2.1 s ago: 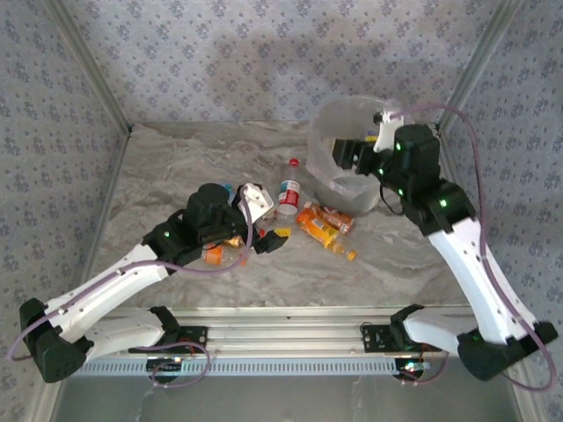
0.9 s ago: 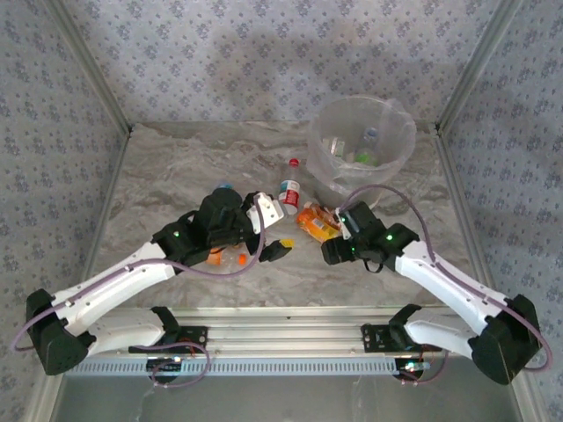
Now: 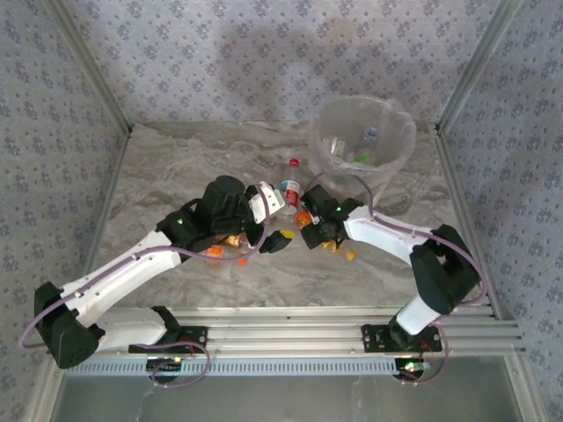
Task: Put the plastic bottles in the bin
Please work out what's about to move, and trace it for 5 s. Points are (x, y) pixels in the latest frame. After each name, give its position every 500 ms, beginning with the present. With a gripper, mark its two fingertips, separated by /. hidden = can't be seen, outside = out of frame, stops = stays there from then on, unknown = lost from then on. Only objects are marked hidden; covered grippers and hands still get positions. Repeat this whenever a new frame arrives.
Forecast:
orange juice bottle with yellow cap: (323, 231) (315, 239) (308, 235) (304, 210) (322, 178) (352, 151) (376, 132) (380, 149) stops
robot's left gripper: (275, 201)/(291, 232) (275, 200)/(291, 231) (274, 200)/(291, 231) (265, 189)/(285, 221) (265, 189)/(285, 221) (266, 190)/(285, 221) (268, 192)/(287, 223) (270, 194)/(289, 225) (271, 194)/(290, 226) (269, 193)/(289, 225) (264, 197)/(282, 230)
robot's right gripper: (312, 237)/(331, 227) (305, 242)/(324, 230) (302, 241)/(316, 232) (290, 210)/(305, 203) (316, 142)/(333, 138) (350, 94)/(370, 94) (373, 124)/(391, 125) (377, 130)/(402, 135) (375, 119)/(404, 122) (356, 146)/(385, 142) (327, 213)/(351, 206)

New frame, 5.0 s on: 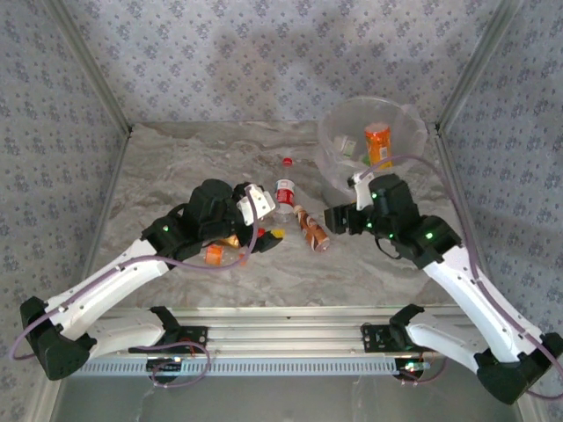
orange juice bottle with yellow cap: (379, 150) (379, 150) (379, 150) (379, 150) (379, 150) (379, 150) (379, 150) (375, 152) (361, 157) stops
brown coffee bottle: (312, 229) (312, 229) (312, 229) (310, 228) (312, 216) (328, 161) (380, 117) (399, 121) (388, 147) stops
robot's right gripper: (328, 212)/(351, 205) (311, 237)/(335, 230) (307, 243)/(330, 234) (308, 245)/(327, 237) (309, 236)/(325, 229) (320, 192)/(337, 184) (372, 143)/(391, 141) (391, 138)/(411, 140) (390, 137)/(416, 139) (380, 141)/(405, 143) (350, 195)/(372, 193)

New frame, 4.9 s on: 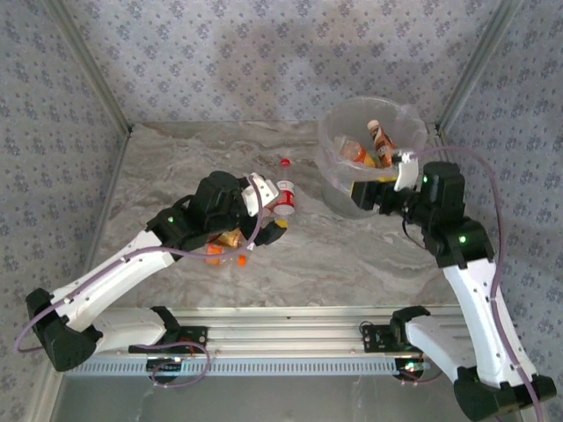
clear cola bottle with red label: (261, 207) (261, 207) (261, 207) (261, 207) (260, 207) (260, 198) (269, 197) (283, 205) (297, 214) (337, 180) (370, 130)
robot's left gripper: (263, 192)/(284, 222) (249, 191)/(276, 210) (244, 193)/(273, 198) (244, 200)/(267, 202) (249, 207)/(269, 208) (252, 204)/(267, 205) (264, 195)/(277, 198) (289, 216)/(296, 225) (293, 217)/(300, 227) (282, 191)/(297, 214) (264, 192)/(283, 219)
robot's right gripper: (353, 184)/(376, 181) (331, 226)/(353, 225) (316, 230)/(339, 228) (315, 230)/(339, 227) (316, 229)/(339, 226) (316, 228)/(340, 226) (312, 195)/(334, 199) (298, 175)/(320, 181) (302, 173)/(316, 177) (349, 141)/(364, 145) (399, 85)/(415, 96)

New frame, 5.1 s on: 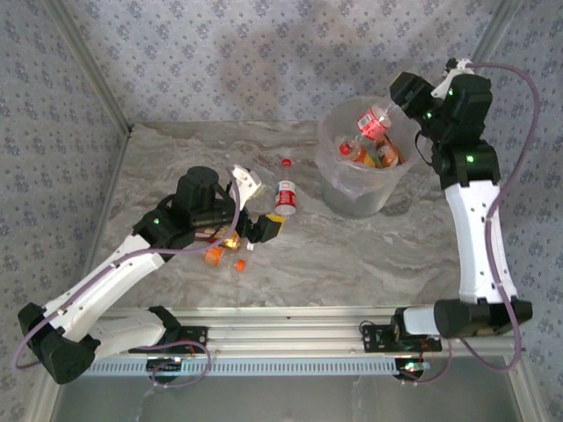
orange juice bottle with yellow cap: (361, 157) (361, 157) (358, 161) (354, 166) (351, 170) (353, 170) (354, 169) (355, 169) (355, 170) hidden (357, 169)
brown coffee bottle: (384, 146) (384, 146) hidden hidden hidden hidden (365, 157) (364, 158) (363, 158) (363, 153) (363, 151)
clear cola bottle with red label: (376, 120) (360, 110) (350, 125) (342, 146) (335, 164) stops
translucent bin with liner: (369, 156) (369, 156) (364, 158) (358, 161) (354, 164) stops
robot's left gripper: (264, 193)/(283, 219) (265, 193)/(284, 220) (266, 196)/(285, 222) (266, 198)/(285, 223) (266, 196)/(285, 222) (266, 197)/(286, 222) (266, 197)/(286, 222) (265, 197)/(286, 220) (266, 197)/(287, 219) (258, 199)/(286, 208) (265, 200)/(292, 200)
robot's right gripper: (401, 79)/(417, 90) (382, 61)/(399, 70) (339, 101)/(357, 103) (329, 138)/(347, 136) (326, 142)/(346, 138) (327, 153)/(352, 147) (330, 143)/(352, 140) (324, 139)/(337, 139) (331, 147)/(344, 146) (340, 151)/(358, 149) (345, 195)/(363, 191)

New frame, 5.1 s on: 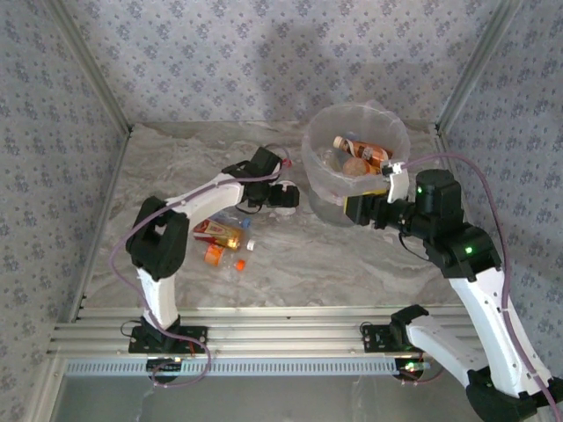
water bottle with red and white label: (285, 191) (286, 191) (288, 189) (290, 188) (292, 186) (298, 179) (329, 147) (361, 121) (354, 121) (351, 126) (354, 132)
robot's left gripper: (267, 202)/(293, 201) (273, 209)/(295, 208) (271, 210)/(286, 209) (270, 200)/(283, 202) (283, 207)/(293, 215) (282, 207)/(299, 222) (273, 191)/(292, 217) (259, 200)/(279, 229) stops
robot's right gripper: (345, 200)/(363, 197) (346, 205)/(364, 202) (342, 201)/(362, 200) (312, 188)/(332, 190) (281, 173)/(303, 175) (283, 170)/(300, 171) (329, 127)/(346, 130) (366, 94)/(384, 102) (353, 100)/(371, 107) (353, 109)/(365, 119) (358, 118)/(376, 135)

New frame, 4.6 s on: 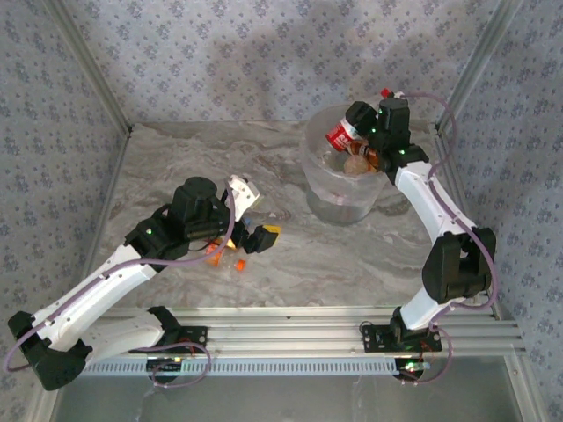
water bottle with red and white label: (351, 127) (355, 133) (356, 135) (356, 138) (351, 141) (347, 144) stops
robot's left gripper: (259, 200)/(279, 229) (258, 201)/(278, 229) (257, 201)/(278, 229) (258, 201)/(279, 229) (259, 201)/(279, 229) (259, 201)/(279, 229) (244, 202)/(270, 224) (205, 221)/(238, 222) (190, 257)/(214, 243) (199, 262)/(217, 244) (202, 262)/(218, 246)
robot's right gripper: (353, 110)/(367, 122) (363, 116)/(382, 133) (371, 108)/(388, 118) (365, 104)/(388, 112) (350, 118)/(370, 123) (348, 121)/(370, 126) (347, 129)/(369, 133) (340, 139)/(364, 138) (322, 177)/(342, 172) (311, 186)/(331, 180) (310, 187)/(331, 181)

